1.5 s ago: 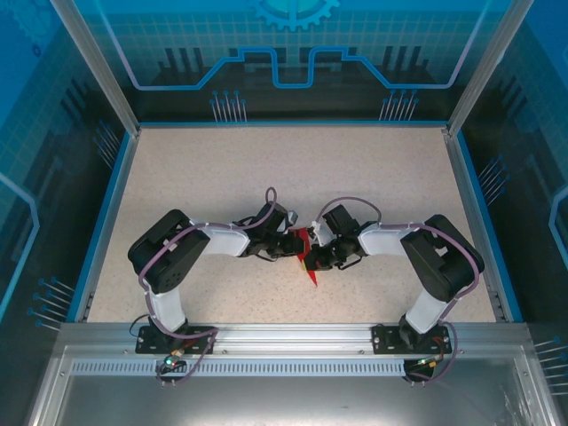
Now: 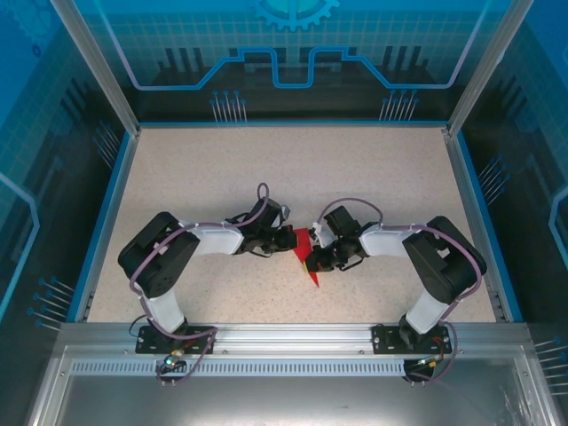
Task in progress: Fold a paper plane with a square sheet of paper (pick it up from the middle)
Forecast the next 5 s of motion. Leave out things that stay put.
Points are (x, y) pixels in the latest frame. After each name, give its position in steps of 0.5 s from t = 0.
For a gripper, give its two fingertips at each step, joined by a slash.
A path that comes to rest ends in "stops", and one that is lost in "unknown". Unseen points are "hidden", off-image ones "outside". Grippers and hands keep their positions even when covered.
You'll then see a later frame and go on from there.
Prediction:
robot's left gripper: (295, 244)/(296, 244) (296, 245)/(296, 245) (297, 243)/(297, 243) (297, 243)/(297, 243) (297, 243)/(297, 243) (297, 242)/(297, 242) (295, 221)/(312, 219) (294, 241)/(317, 241) (291, 245)/(308, 245) (291, 246)/(302, 246) (299, 246)/(299, 246)
robot's right gripper: (307, 270)/(307, 270) (306, 266)/(306, 266) (300, 260)/(300, 260) (300, 255)/(300, 255) (306, 265)/(306, 265) (321, 285)/(321, 285) (333, 244)/(354, 248) (348, 241)/(374, 251) stops

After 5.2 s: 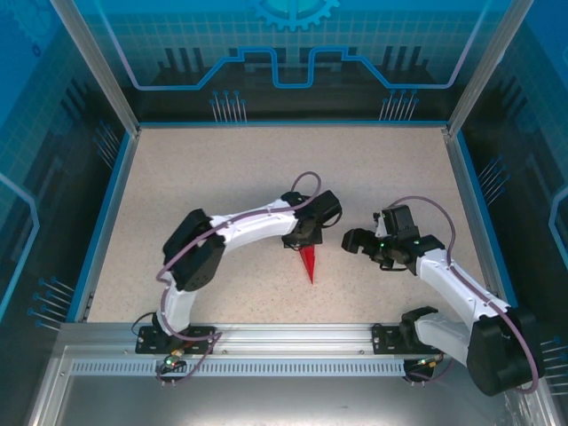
red paper plane: (307, 248) (312, 249) (316, 251) (315, 254) (316, 256) (317, 256) (317, 256) (317, 256) (320, 253) (325, 249) (325, 248)
robot's left gripper: (301, 241)/(301, 241) (304, 243)/(304, 243) (308, 248)/(308, 248) (305, 253)/(305, 253) (305, 252)/(305, 252) (305, 252)/(305, 252) (304, 253)/(304, 253) (304, 253)/(304, 253) (291, 247)/(302, 243) (243, 241)/(273, 231) (234, 245)/(264, 236)
robot's right gripper: (345, 243)/(369, 253) (330, 246)/(344, 249) (319, 251)/(327, 252) (315, 255)/(325, 256) (313, 262)/(326, 264) (312, 267)/(324, 268) (310, 263)/(321, 265) (310, 268)/(320, 269) (321, 266)/(322, 266) (328, 257)/(328, 257) (327, 259)/(330, 259)

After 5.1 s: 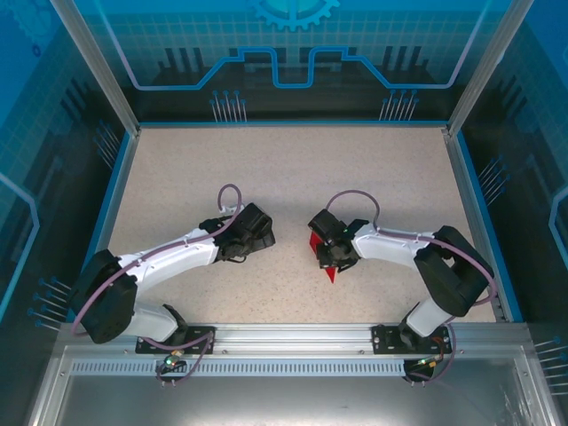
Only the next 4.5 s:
red paper plane: (325, 248) (323, 246) (307, 208) (305, 191) stops
robot's left gripper: (234, 246)/(264, 236) (232, 248)/(262, 237) (227, 247)/(258, 237) (223, 250)/(253, 240) (222, 250)/(253, 240) (205, 226)/(237, 215) (167, 218)/(200, 208) (172, 216)/(204, 212) (186, 205)/(216, 205) (184, 199)/(213, 198)
robot's right gripper: (327, 260)/(330, 260) (326, 259)/(327, 259) (308, 212)/(308, 212) (309, 206)/(310, 206) (308, 208)/(312, 208) (307, 167)/(332, 168) (387, 191)/(422, 195) (385, 204)/(418, 206) (371, 199)/(402, 197) (369, 198)/(400, 196)

